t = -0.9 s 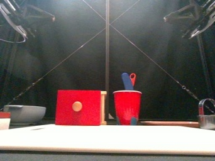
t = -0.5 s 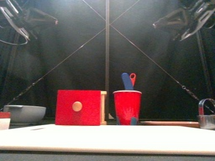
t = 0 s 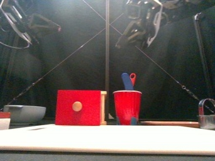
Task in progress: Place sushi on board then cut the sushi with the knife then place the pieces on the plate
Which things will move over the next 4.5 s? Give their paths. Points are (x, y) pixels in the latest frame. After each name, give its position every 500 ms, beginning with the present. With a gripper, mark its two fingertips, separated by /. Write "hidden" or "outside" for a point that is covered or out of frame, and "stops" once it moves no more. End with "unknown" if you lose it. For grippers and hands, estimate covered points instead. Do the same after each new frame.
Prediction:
dark green segmented sushi roll: hidden hidden hidden hidden hidden hidden hidden (77, 102) (78, 89) (79, 76)
robot's left gripper: (54, 33)/(54, 32) (49, 43)/(49, 43) (46, 57)/(46, 57) (45, 60)/(45, 60) (44, 62)/(44, 62) (44, 62)/(44, 62) (44, 62)/(44, 62) (44, 63)/(44, 63) (42, 67)/(42, 67) (43, 66)/(43, 66)
robot's right gripper: (121, 45)/(121, 45) (101, 60)/(101, 60) (88, 68)/(92, 71) (69, 73)/(83, 81) (71, 78)/(85, 85) (69, 85)/(85, 91) (69, 89)/(85, 94) (69, 90)/(82, 94) (68, 73)/(81, 77) (83, 55)/(95, 59)

